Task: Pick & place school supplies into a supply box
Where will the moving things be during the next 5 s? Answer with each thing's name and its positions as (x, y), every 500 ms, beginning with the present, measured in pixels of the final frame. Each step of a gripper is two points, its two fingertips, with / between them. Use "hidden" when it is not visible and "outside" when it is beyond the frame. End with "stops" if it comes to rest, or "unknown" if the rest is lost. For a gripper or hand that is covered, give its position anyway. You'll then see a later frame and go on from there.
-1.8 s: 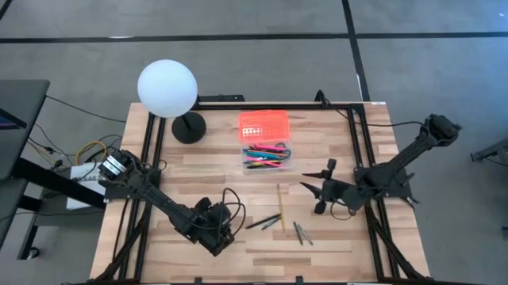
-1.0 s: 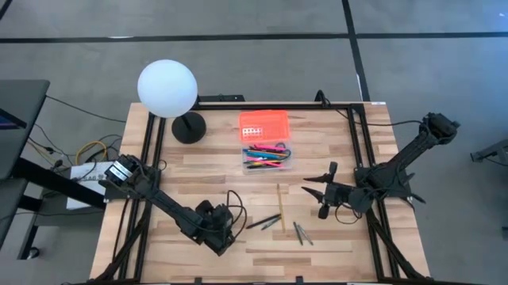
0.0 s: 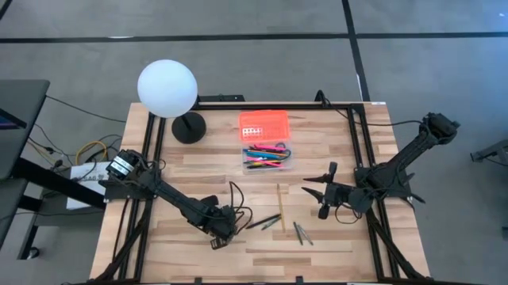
dark red pen: (236, 231) (239, 227) (238, 224) hidden hidden hidden (259, 162) stops
robot's left gripper: (216, 226)/(216, 228) (218, 221)/(218, 222) (224, 215)/(224, 216) (239, 184)/(239, 185) (261, 158)/(261, 159) (260, 149)/(260, 153) (255, 159)/(256, 166) (246, 198)/(245, 205) (241, 205)/(242, 212) (236, 204)/(237, 210) (233, 202)/(234, 208)
robot's right gripper: (302, 187)/(303, 180) (302, 187)/(303, 180) (303, 187)/(304, 180) (303, 187)/(304, 180) (303, 187)/(304, 180) (303, 186)/(305, 179) (303, 196)/(304, 189) (301, 209)/(301, 202) (300, 229)/(302, 223) (300, 235)/(303, 229) (303, 232)/(306, 226)

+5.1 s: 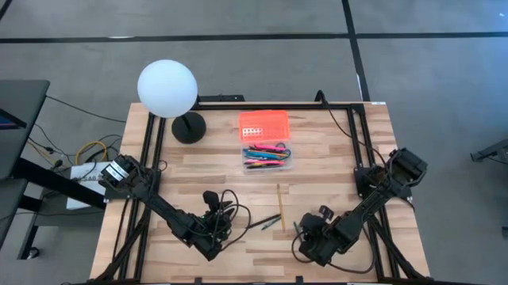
robot's right gripper: (303, 232)/(306, 226) (304, 232)/(307, 226) (304, 231)/(307, 226) (303, 235)/(306, 229) (304, 234)/(308, 229) (310, 232)/(313, 228) (312, 226)/(312, 225) (309, 223)/(309, 223) (290, 188)/(290, 188) (269, 156)/(269, 156) (265, 147)/(266, 145)

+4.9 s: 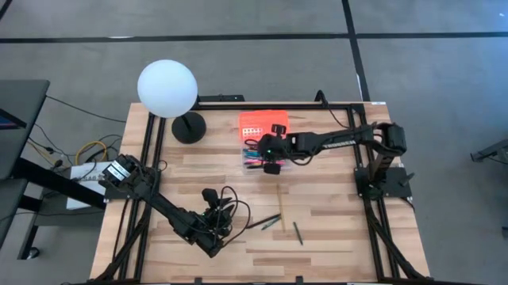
black pen: (264, 221) (264, 221) (264, 221) (264, 221) (264, 221) (264, 219) (264, 215) (262, 205) (257, 204) (251, 203) hidden
robot's left gripper: (232, 198)/(234, 204) (234, 201)/(236, 207) (255, 220)/(254, 228) (262, 216)/(261, 223) (264, 217)/(263, 224) (264, 217)/(263, 224) (262, 209)/(262, 213) (256, 204)/(256, 206) (250, 205)/(250, 206) (243, 202)/(243, 203) (246, 197)/(246, 198)
robot's right gripper: (265, 148)/(265, 146) (268, 156)/(269, 149) (279, 170)/(280, 163) (300, 191)/(301, 185) (312, 207)/(312, 200) stops

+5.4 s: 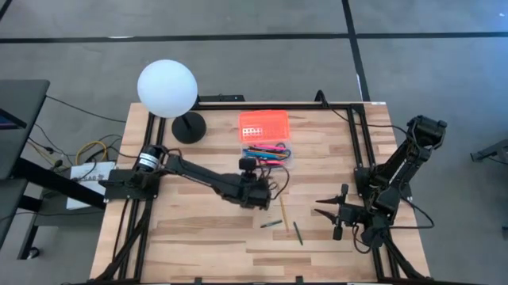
yellow pencil: (283, 208) (283, 208) (283, 208) (283, 208) (283, 208) (283, 208) (283, 208) (283, 208) (289, 208) (295, 208) (297, 208)
robot's left gripper: (254, 176)/(254, 177) (265, 154)/(265, 155) (262, 149)/(263, 155) (256, 183)/(256, 190) (237, 200)/(239, 206) (225, 205)/(228, 211) (223, 203)/(226, 209) stops
robot's right gripper: (315, 209)/(316, 202) (315, 209)/(316, 202) (315, 209)/(316, 202) (305, 203)/(307, 197) (283, 200)/(282, 193) (273, 192)/(273, 186) (274, 190)/(274, 184) (276, 193)/(276, 188) (290, 191)/(291, 186) (297, 192)/(297, 187) (301, 192)/(301, 186)

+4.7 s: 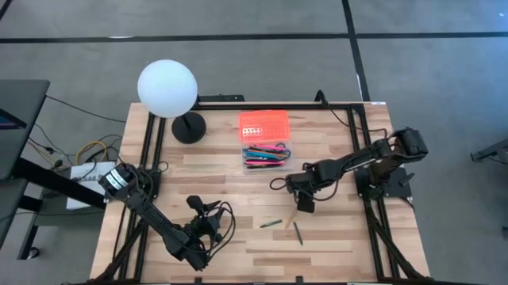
green crayon: (271, 224) (271, 224) (271, 224) (271, 224) (259, 219) (248, 215) (239, 211) (233, 209) stops
robot's right gripper: (300, 194)/(301, 189) (298, 197)/(297, 191) (301, 206)/(299, 200) (300, 205)/(299, 199) (302, 203)/(302, 202) (302, 203)/(302, 202) (301, 204)/(301, 202) (301, 203)/(301, 203) (300, 202)/(300, 202) (295, 185)/(295, 185) (275, 155)/(275, 155)

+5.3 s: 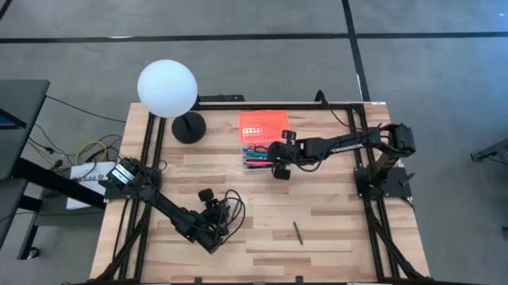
robot's left gripper: (225, 200)/(227, 205) (225, 199)/(227, 204) (225, 199)/(226, 204) (237, 204)/(239, 210) (241, 201)/(244, 208) (236, 198)/(239, 205) (234, 199)/(237, 205) (236, 201)/(239, 206) (233, 204)/(234, 210) (227, 206)/(227, 212) (227, 205)/(227, 206)
robot's right gripper: (275, 153)/(275, 152) (272, 154)/(273, 151) (273, 154)/(275, 147) (288, 161)/(290, 155) (307, 179)/(310, 172) (310, 182)/(313, 175) stops

